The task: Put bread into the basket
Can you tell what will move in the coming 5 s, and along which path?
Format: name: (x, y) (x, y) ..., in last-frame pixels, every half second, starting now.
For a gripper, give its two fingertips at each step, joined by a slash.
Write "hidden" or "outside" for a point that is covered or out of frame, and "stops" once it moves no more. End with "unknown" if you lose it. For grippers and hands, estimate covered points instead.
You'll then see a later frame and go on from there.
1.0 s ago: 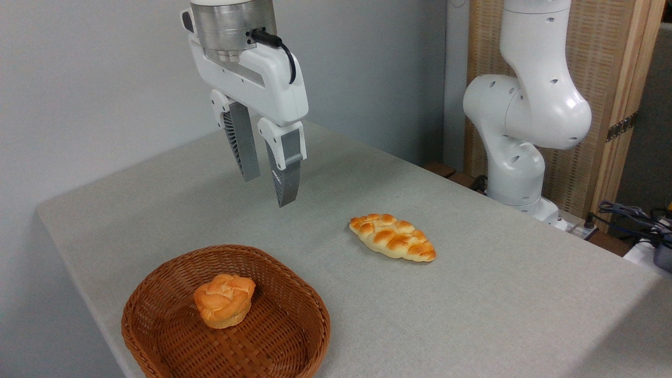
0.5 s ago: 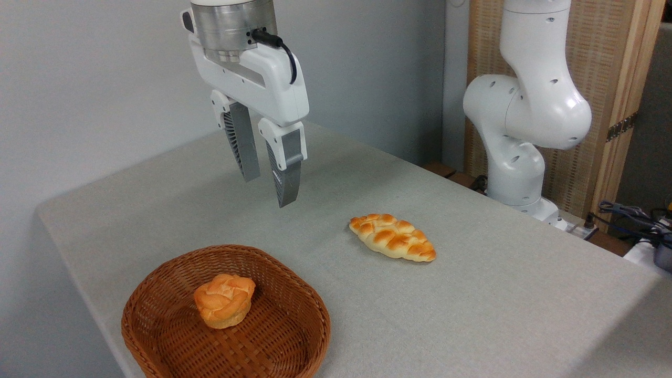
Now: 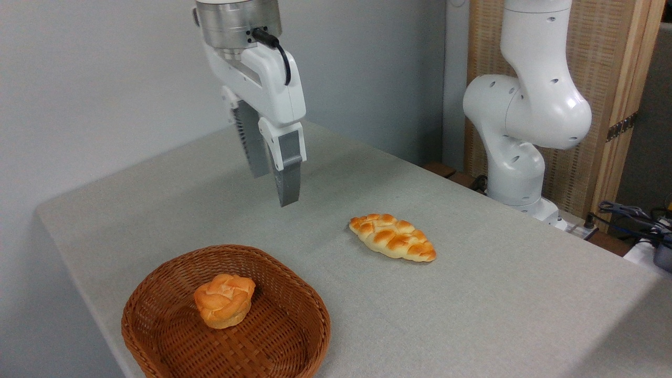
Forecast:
long braided bread: (393, 237) (393, 237) (393, 237) (393, 237) (393, 237) (393, 237) (393, 238) (384, 233) (361, 218) (272, 200) (186, 252)
white gripper with grey fingers: (289, 204)/(260, 175) (327, 208)/(317, 178) (348, 223)/(351, 190) (370, 238)/(384, 201) (377, 245)/(393, 210) (380, 250)/(396, 218) (382, 250)/(396, 224) (374, 241)/(385, 221) (351, 225)/(361, 208) (265, 208)/(272, 190) (190, 262)/(192, 243)

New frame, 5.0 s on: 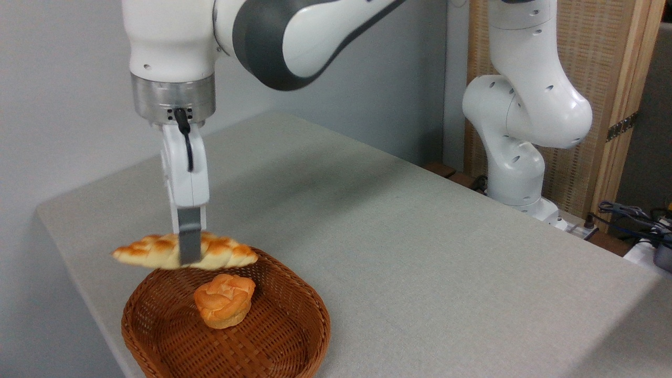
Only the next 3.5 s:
long braided bread: (186, 252) (186, 260) (194, 278) (230, 334) (240, 350) stops
white gripper with grey fingers: (190, 262)/(192, 243) (191, 272)/(190, 252) (198, 278)/(192, 255) (227, 268)/(207, 232) (254, 228)/(221, 197) (283, 191)/(245, 166) (290, 196)/(253, 172) (291, 200)/(255, 175)

